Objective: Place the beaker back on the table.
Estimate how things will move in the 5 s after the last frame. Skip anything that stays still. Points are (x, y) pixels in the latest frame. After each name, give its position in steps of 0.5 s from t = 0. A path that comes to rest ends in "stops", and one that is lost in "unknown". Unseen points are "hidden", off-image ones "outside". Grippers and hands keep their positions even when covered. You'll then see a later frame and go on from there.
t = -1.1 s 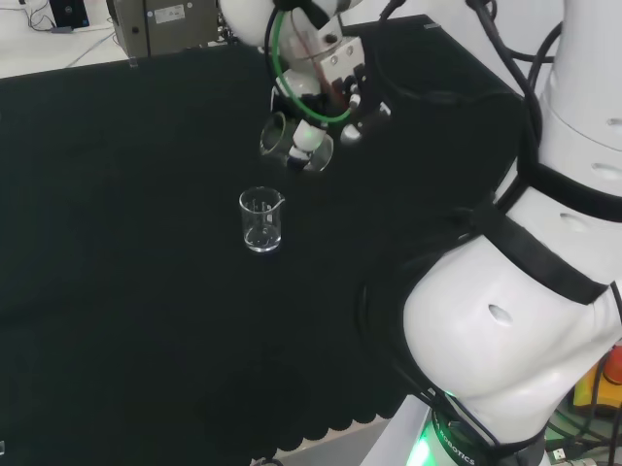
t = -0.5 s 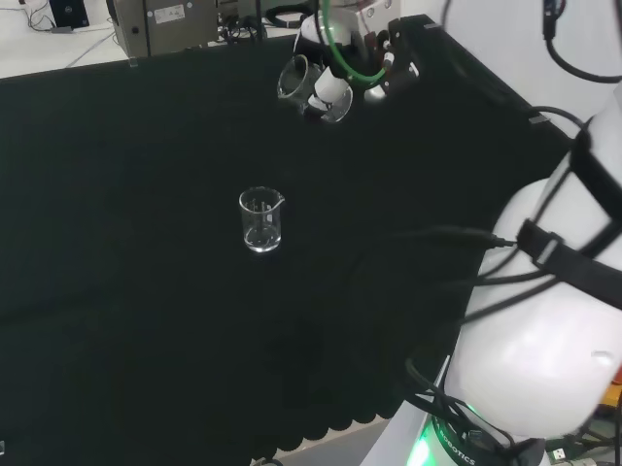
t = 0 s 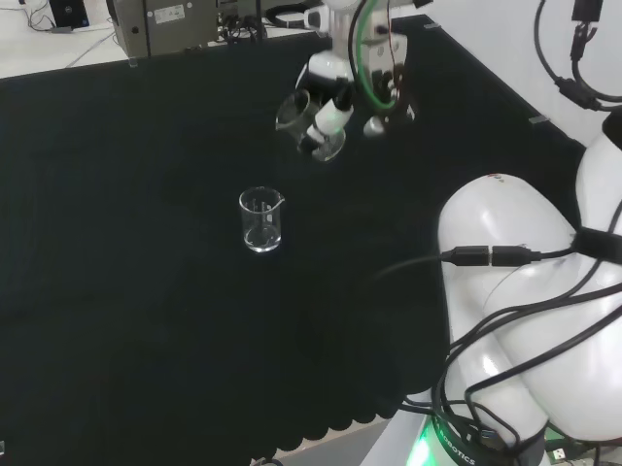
clear glass beaker: (310, 126) (303, 157) (296, 151) (289, 144) (282, 147) (278, 157) (278, 163) (279, 166) (285, 163) stops
robot's hand: (295, 131) (288, 162) (281, 152) (274, 145) (266, 144) (262, 158) (262, 163) (263, 166) (270, 167) (285, 163) (292, 147)

